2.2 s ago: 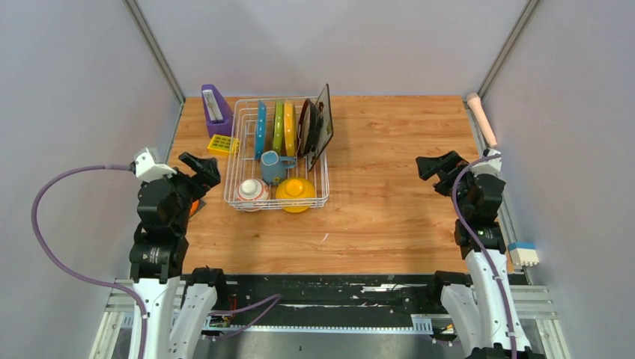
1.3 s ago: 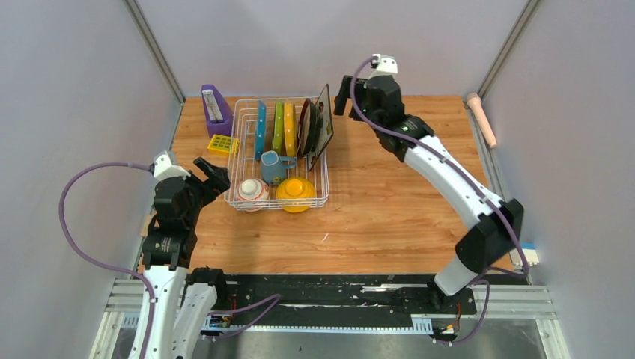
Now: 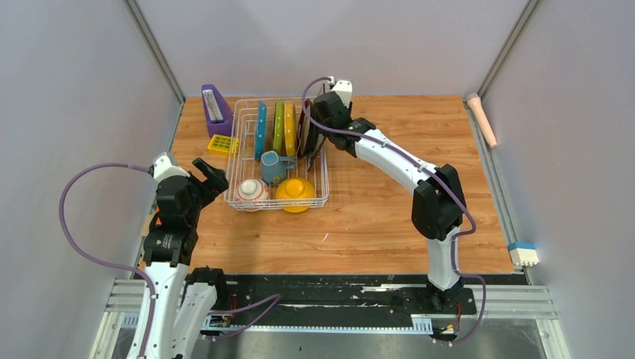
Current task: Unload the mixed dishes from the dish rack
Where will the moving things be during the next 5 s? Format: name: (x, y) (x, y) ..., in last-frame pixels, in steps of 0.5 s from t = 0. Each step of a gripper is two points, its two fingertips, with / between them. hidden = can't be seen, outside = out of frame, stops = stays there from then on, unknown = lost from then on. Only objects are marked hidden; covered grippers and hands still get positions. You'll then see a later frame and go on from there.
square floral plate: (319, 127) (317, 128) (318, 132) (319, 135) (320, 135) (320, 135) (322, 132) (324, 129) (334, 114) (361, 113) (388, 132)
robot's right gripper: (323, 123)/(337, 124) (319, 126)/(331, 127) (324, 132)/(336, 132) (323, 124)/(336, 125) (323, 122)/(337, 122) (331, 131)/(334, 131) (330, 128)/(333, 128) (333, 119)/(337, 119) (342, 106)/(345, 105) (369, 104)/(373, 104) (422, 138)/(425, 139)

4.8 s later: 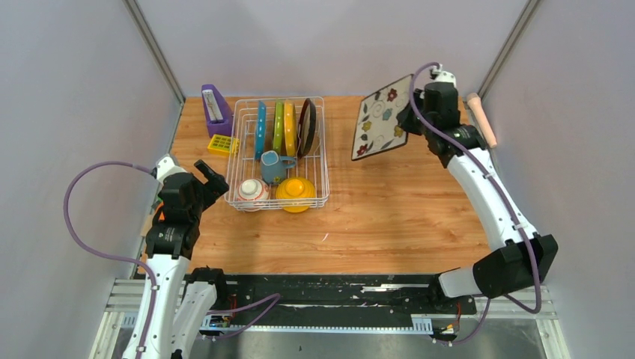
square floral plate: (383, 117) (395, 148) (404, 176) (385, 194) (381, 196) (384, 200) (386, 204) stops
robot's left gripper: (198, 195)/(221, 177) (212, 172)/(234, 156) (246, 154)/(267, 146) (266, 178)/(288, 173) (262, 185)/(285, 178) (262, 183)/(285, 177) (257, 180)/(282, 174) (270, 150)/(295, 144) (299, 113)/(326, 111) (302, 128)/(325, 129) (306, 128)/(321, 129)
robot's right gripper: (400, 115)/(404, 116) (422, 163)/(425, 166) (424, 177)/(427, 179) (406, 193)/(407, 194) (402, 195)/(403, 197) (401, 195)/(405, 201) (405, 188)/(417, 205) (427, 177)/(444, 198) (423, 183)/(440, 201) stops

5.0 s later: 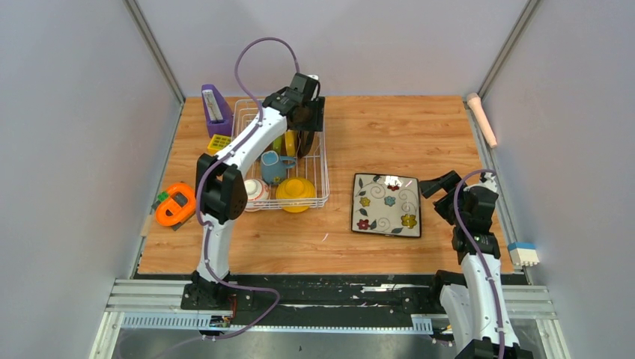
round plate with dark red rim: (307, 127) (307, 127) (309, 125) (311, 115) (325, 139) (343, 175) (339, 193) (338, 201) (342, 203) (351, 195) (362, 183)
robot's left gripper: (305, 128)/(322, 129) (311, 128)/(317, 129) (313, 127)/(319, 128) (314, 119)/(320, 120) (322, 111)/(328, 115) (326, 175)/(325, 183) (326, 204)/(323, 211) (323, 206)/(319, 213) (329, 207)/(325, 213) (340, 195)/(326, 219) (349, 191)/(338, 222)
robot's right gripper: (421, 182)/(438, 200) (420, 183)/(437, 201) (421, 183)/(438, 201) (420, 183)/(438, 201) (420, 183)/(437, 201) (403, 175)/(414, 191) (388, 179)/(392, 196) (362, 201)/(368, 220) (358, 207)/(361, 223) (361, 202)/(361, 207) (373, 190)/(373, 194)

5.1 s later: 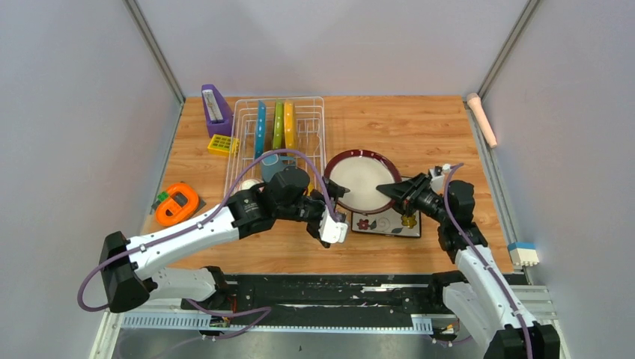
round plate with dark red rim: (363, 181) (385, 176) (394, 189) (395, 201) (394, 202) (392, 203) stops
robot's left gripper: (349, 193)/(340, 225) (339, 207)/(344, 239) (306, 182)/(331, 200) (280, 179)/(310, 186) (275, 177)/(305, 182) (275, 179)/(306, 184) (276, 178)/(306, 184) (276, 179)/(306, 185) (274, 182)/(304, 187) (264, 185)/(293, 187) (260, 185)/(290, 186)
robot's right gripper: (378, 186)/(378, 190) (400, 177)/(400, 181) (410, 194)/(412, 198) (407, 207)/(410, 212) (404, 205)/(408, 211) (399, 206)/(408, 223) (402, 199)/(417, 221) (405, 196)/(421, 218) (414, 195)/(432, 216) (416, 179)/(434, 200) (383, 173)/(406, 184)

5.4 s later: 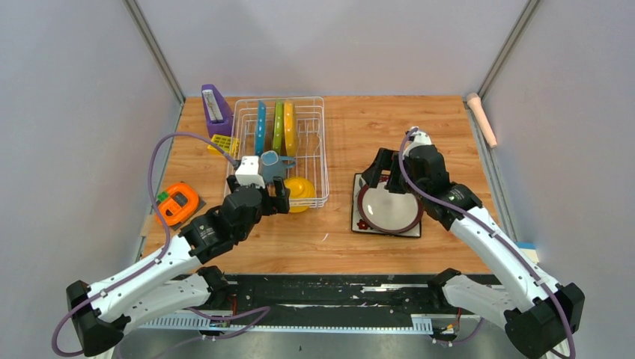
robot's left gripper: (259, 188)/(288, 189) (268, 186)/(297, 187) (278, 154)/(306, 153) (284, 145)/(311, 145) (284, 138)/(310, 136) (286, 125)/(311, 123) (287, 123)/(309, 121) (288, 122)/(299, 121) stops
robot's right gripper: (364, 174)/(392, 178) (366, 177)/(392, 180) (367, 179)/(394, 182) (370, 178)/(398, 181) (375, 178)/(404, 182) (378, 177)/(407, 182) stops

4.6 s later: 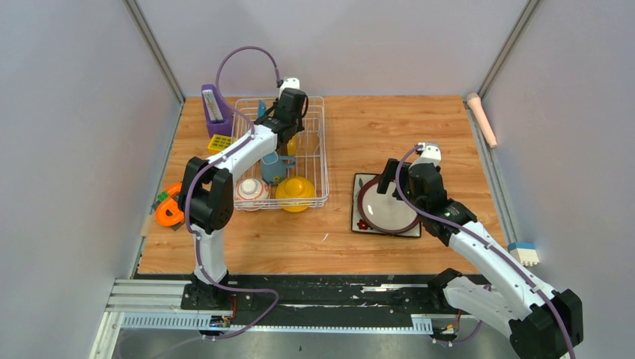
yellow dotted plate: (291, 127) (291, 125) (291, 123) (293, 120) (296, 116) (313, 147) (324, 182) (327, 198) (331, 201) (334, 193) (336, 192)
robot's left gripper: (287, 121)/(295, 121) (288, 122)/(296, 122) (288, 113)/(296, 113) (294, 107)/(302, 108) (302, 104)/(310, 107) (322, 145)/(326, 153) (328, 184)/(327, 194) (328, 206)/(325, 215) (332, 210)/(329, 218) (337, 206)/(334, 214) (344, 190)/(332, 219)
robot's right gripper: (380, 178)/(409, 182) (380, 177)/(409, 182) (380, 177)/(409, 182) (380, 177)/(410, 181) (380, 177)/(410, 182) (379, 171)/(404, 179) (364, 159)/(383, 173) (349, 185)/(367, 202) (347, 200)/(362, 221) (348, 194)/(353, 210) (353, 197)/(354, 202)

